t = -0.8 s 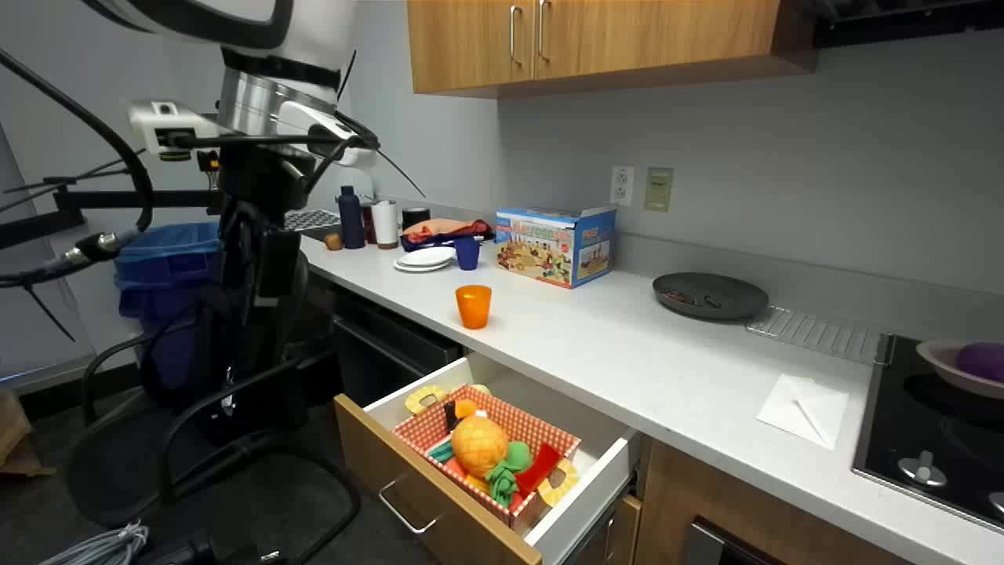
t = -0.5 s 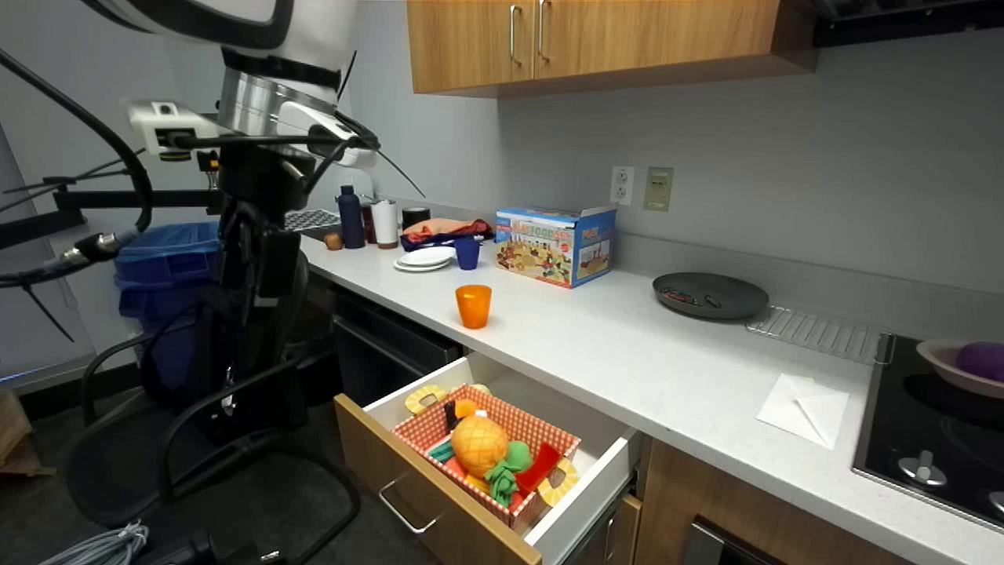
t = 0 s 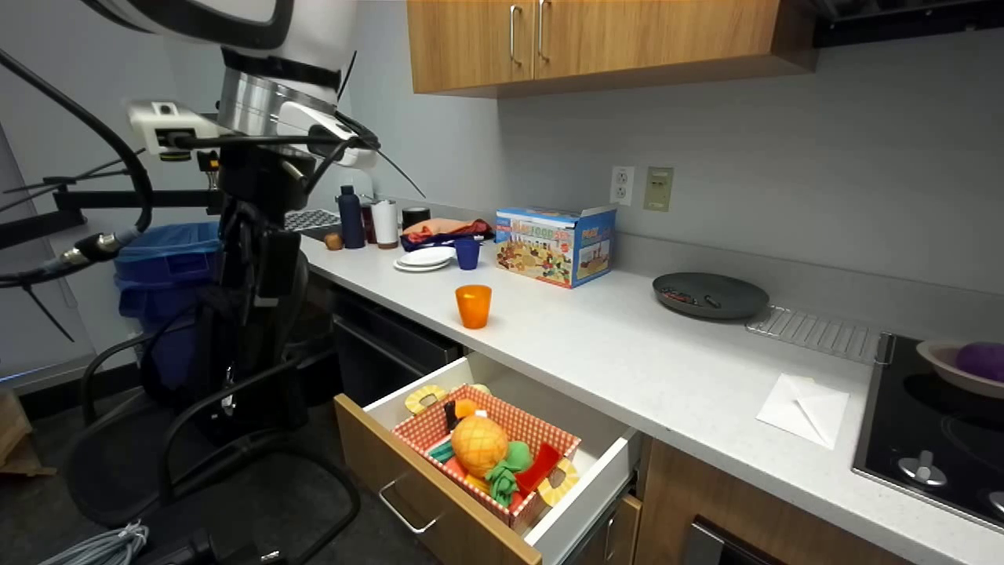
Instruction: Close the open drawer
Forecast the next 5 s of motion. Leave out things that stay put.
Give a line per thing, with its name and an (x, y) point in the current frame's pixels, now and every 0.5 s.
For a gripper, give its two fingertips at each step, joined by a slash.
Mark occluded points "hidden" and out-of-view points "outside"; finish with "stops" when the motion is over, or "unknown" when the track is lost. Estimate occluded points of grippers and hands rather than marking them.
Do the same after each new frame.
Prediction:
wooden drawer with metal handle: (480, 463) (480, 463) (480, 463) (480, 463) (480, 463) (480, 463) (480, 463) (480, 463) (480, 463) (496, 454) (512, 446)
gripper: (259, 324)/(237, 288) (259, 324)/(237, 288) (260, 324)/(237, 289) (294, 338)/(263, 311) (376, 392)/(341, 361) (410, 449)/(374, 412) (413, 459)/(378, 422) (412, 488)/(378, 447) (430, 527)/(395, 486) (459, 516)/(423, 479) (487, 474)/(450, 444)

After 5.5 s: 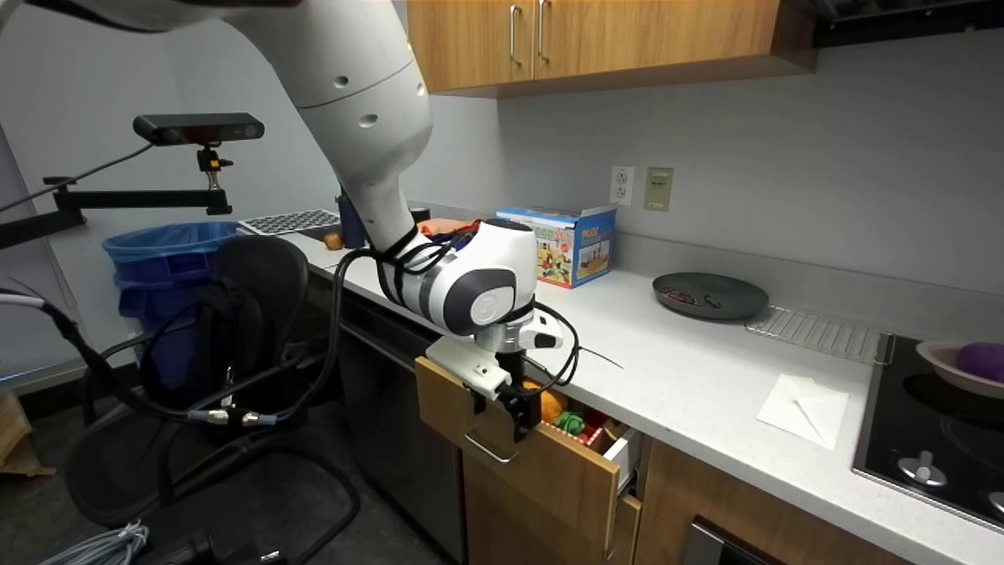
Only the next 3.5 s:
wooden drawer with metal handle: (527, 438) (541, 430) (551, 426) stops
gripper: (518, 439)/(482, 414) (542, 434)/(507, 409) (551, 418)/(516, 396) (523, 389)/(488, 372) (498, 395)/(461, 378) (483, 386)/(445, 368) (475, 388)/(437, 368) (473, 389)/(435, 368)

